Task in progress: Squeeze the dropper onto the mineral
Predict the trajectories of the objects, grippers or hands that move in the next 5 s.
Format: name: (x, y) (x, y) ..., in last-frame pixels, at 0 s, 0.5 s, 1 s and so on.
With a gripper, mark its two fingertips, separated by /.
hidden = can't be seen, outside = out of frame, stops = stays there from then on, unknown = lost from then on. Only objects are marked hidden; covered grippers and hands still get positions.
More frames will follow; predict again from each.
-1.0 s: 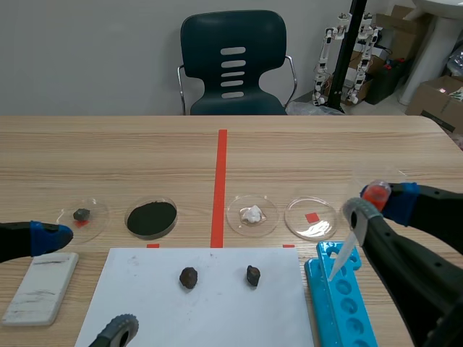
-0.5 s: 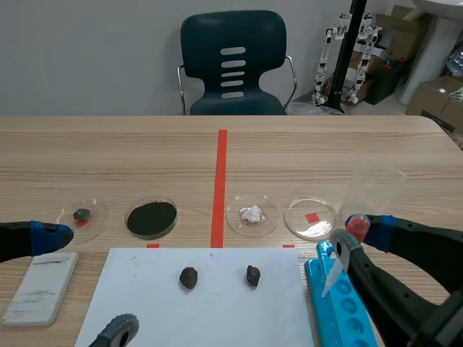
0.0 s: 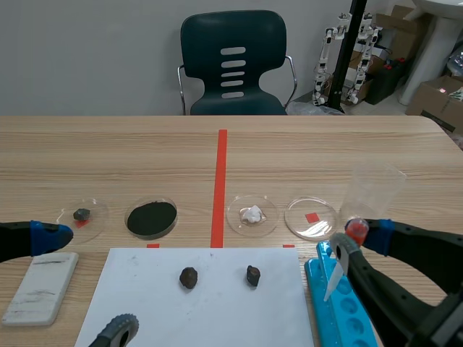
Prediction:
clear plastic dropper with red-taped bulb: (345, 254) (342, 183) (323, 130) (271, 132) (255, 156) (254, 166) stops
robot's right gripper: (345, 238)/(358, 227) (341, 172)/(355, 162) (319, 111)/(332, 105) (265, 112)/(275, 106) (249, 141)/(258, 136) (247, 144)/(256, 140) (247, 152)/(255, 147) (247, 149)/(255, 145) (248, 149)/(254, 146) stops

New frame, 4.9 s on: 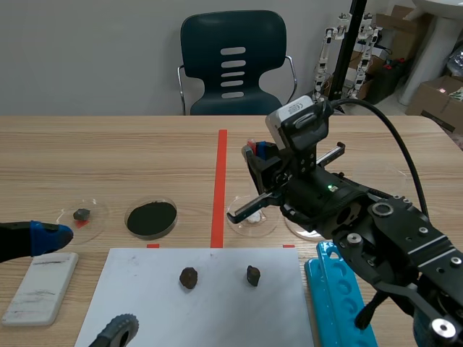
clear plastic dropper with red-taped bulb: (254, 169) (254, 169) (253, 168) (272, 176) (343, 189) (370, 215) (370, 213) stops
robot's right gripper: (250, 148)/(252, 147) (250, 148)/(252, 147) (249, 145)/(251, 144) (271, 154)/(273, 153) (345, 166)/(347, 164) (376, 191)/(379, 189) (376, 188)/(379, 186) stops

